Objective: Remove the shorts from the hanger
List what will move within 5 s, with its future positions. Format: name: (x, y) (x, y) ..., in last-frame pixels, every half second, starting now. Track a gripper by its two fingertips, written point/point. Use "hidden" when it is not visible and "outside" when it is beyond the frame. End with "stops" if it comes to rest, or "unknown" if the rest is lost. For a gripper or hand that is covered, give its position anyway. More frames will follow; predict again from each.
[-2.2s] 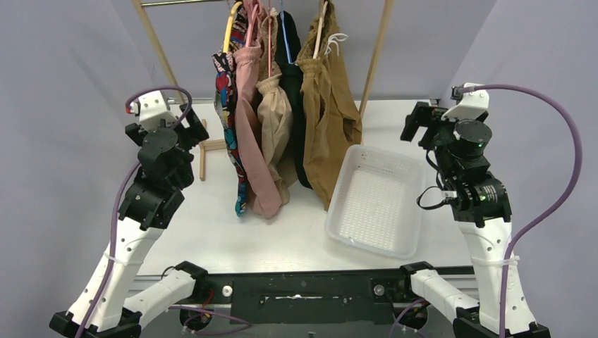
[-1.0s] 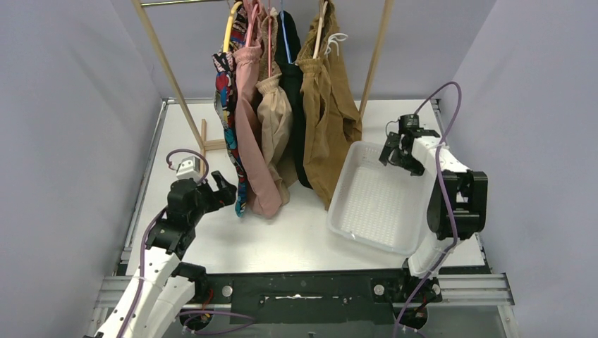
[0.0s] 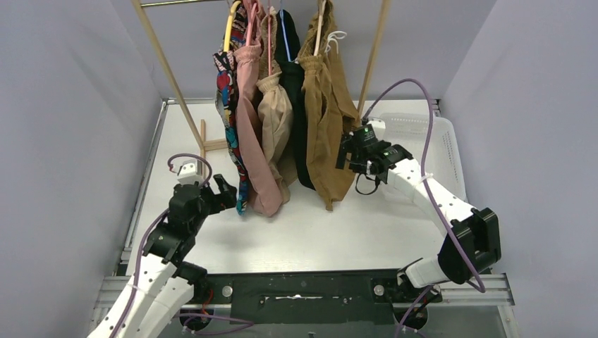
white plastic basket: (418, 160) (425, 158) (431, 156) stops
beige hanger: (320, 28) (320, 28) (320, 28) (321, 28) (323, 28) (325, 29) (326, 28) (325, 28) (322, 27) (320, 26) (333, 57)
robot's right gripper: (342, 163)/(368, 168) (364, 180)/(391, 186) (337, 156)/(361, 163) (321, 104)/(344, 111) (310, 83)/(340, 88) (310, 63)/(334, 67) (323, 62)/(344, 65) (325, 65)/(332, 66) (327, 61)/(330, 61) (324, 60)/(327, 60) (332, 49)/(335, 49)

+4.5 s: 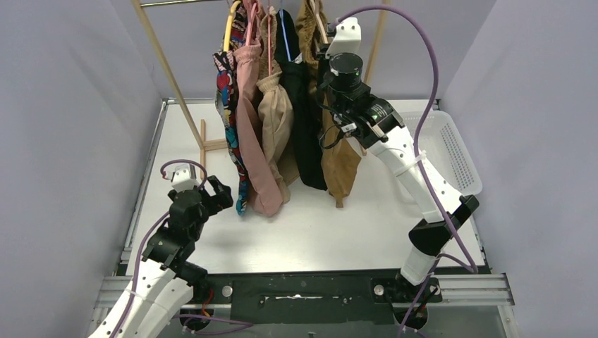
brown shorts: (333, 106) (335, 120) (337, 133) (346, 159) (364, 183) (363, 198) (348, 212) (339, 219) stops
beige hanger: (320, 26) (333, 59) (347, 91) (358, 131) (375, 150) (367, 164) (336, 187) (315, 204) (306, 204) (303, 203) (301, 203)
robot's left gripper: (204, 196)/(228, 189) (204, 196)/(228, 189) (205, 197)/(229, 189) (208, 199)/(231, 191) (228, 198)/(249, 191) (237, 196)/(255, 191) (245, 184)/(261, 183) (270, 177)/(280, 184) (297, 188)/(307, 194) (300, 184)/(308, 187) (301, 184)/(306, 186)
robot's right gripper: (324, 60)/(327, 60) (333, 49)/(336, 49) (353, 105)/(356, 106) (369, 168)/(372, 168) (387, 190)/(389, 190) (416, 189)/(417, 188) (370, 214)/(371, 213) (352, 228)/(354, 227) (345, 225)/(346, 224) stops

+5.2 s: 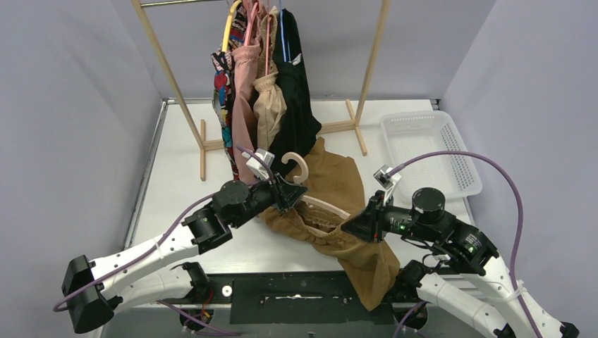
brown shorts: (336, 220) (332, 218) (304, 209) (292, 233) (293, 238) (297, 208) (294, 231) (289, 226) (287, 224) (292, 220) (292, 216)
beige hanger: (301, 203) (295, 196) (248, 168) (263, 183) (263, 188) (254, 153) (254, 190) (247, 185) (245, 184) (246, 186) (252, 185)
robot's left gripper: (304, 186)/(306, 187) (298, 183)/(300, 184) (243, 155)/(246, 154) (263, 168)/(266, 168) (264, 173)/(267, 173) (248, 135)/(251, 135) (250, 180)/(253, 179) (241, 171)/(244, 170) (238, 169)/(241, 169) (241, 174)/(244, 173) (249, 171)/(252, 171)
robot's right gripper: (341, 226)/(342, 225) (347, 214)/(362, 204) (375, 193)/(394, 184) (381, 184)/(402, 186) (351, 191)/(375, 197) (352, 166)/(373, 173) (314, 197)/(333, 200) (300, 237)/(315, 235) (280, 255)/(298, 243) (311, 233)/(311, 232) (314, 208)/(324, 207)

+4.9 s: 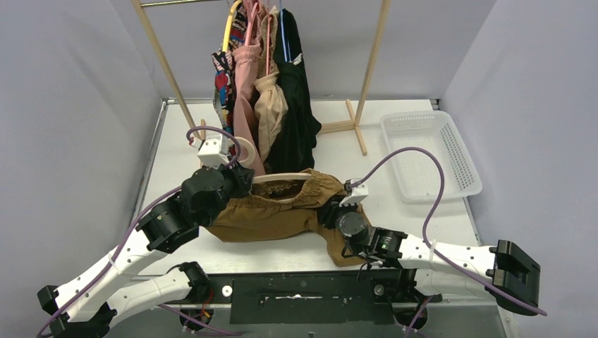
brown shorts: (292, 215) (294, 222) (296, 228) (297, 232) stops
beige hanger: (252, 185) (252, 187) (253, 190) (254, 192) (255, 192) (257, 191) (255, 189) (259, 194) (261, 196) (264, 200) (267, 204)
robot's left gripper: (249, 170)/(252, 170) (244, 169)/(247, 169) (247, 177)/(250, 177) (248, 178)/(251, 178) (251, 179)/(254, 179) (250, 180)/(252, 180) (247, 176)/(250, 176) (252, 179)/(255, 179) (251, 180)/(254, 180) (262, 184)/(264, 184) (267, 189)/(270, 190)
robot's right gripper: (316, 203)/(322, 202) (315, 215)/(334, 218) (308, 187)/(329, 191) (308, 191)/(321, 195) (308, 188)/(323, 193) (330, 189)/(330, 189) (346, 196)/(346, 196) (335, 201)/(353, 206) (345, 190)/(369, 197) (312, 206)/(328, 199) (320, 211)/(322, 209)

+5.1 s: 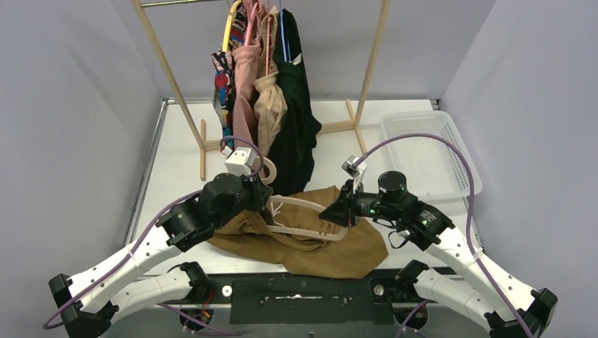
beige hanger: (268, 205) (283, 213) (325, 201) (366, 190) (363, 163) (359, 131) (354, 92) (350, 62) (348, 46) (346, 32) (351, 27)
robot's left gripper: (268, 190)/(271, 190) (260, 189)/(274, 192) (247, 195)/(263, 196) (248, 200)/(265, 201) (243, 198)/(266, 200) (214, 198)/(239, 193) (186, 194)/(210, 183) (187, 191)/(210, 181) stops
robot's right gripper: (320, 214)/(321, 214) (332, 224)/(332, 223) (369, 219)/(369, 219) (401, 213)/(402, 213) (382, 187)/(383, 187) (373, 152)/(374, 152) (366, 109)/(367, 109) (371, 78)/(373, 78) (365, 66)/(367, 66) (367, 47)/(368, 47) (362, 63)/(373, 64)

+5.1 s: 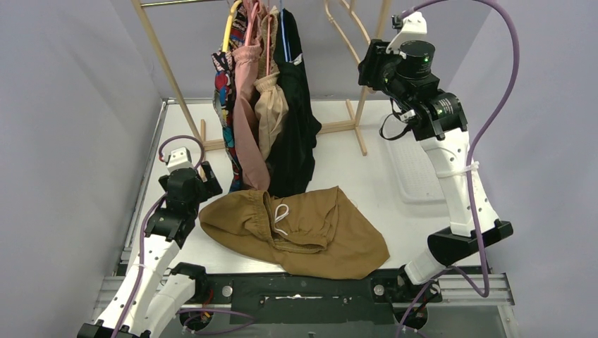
brown shorts: (299, 234) (299, 234) (299, 234) (299, 234) (300, 233) (304, 225) (310, 223) (316, 227) (320, 229) stops
robot's right gripper: (360, 65)/(375, 66) (364, 116)/(392, 117) (301, 224)/(322, 209) (264, 239)/(281, 216) (270, 243)/(284, 226) (287, 218)/(288, 217) (339, 185)/(340, 185) (333, 227)/(348, 226) (324, 227)/(352, 227) (324, 230)/(335, 228) (341, 219)/(343, 219)

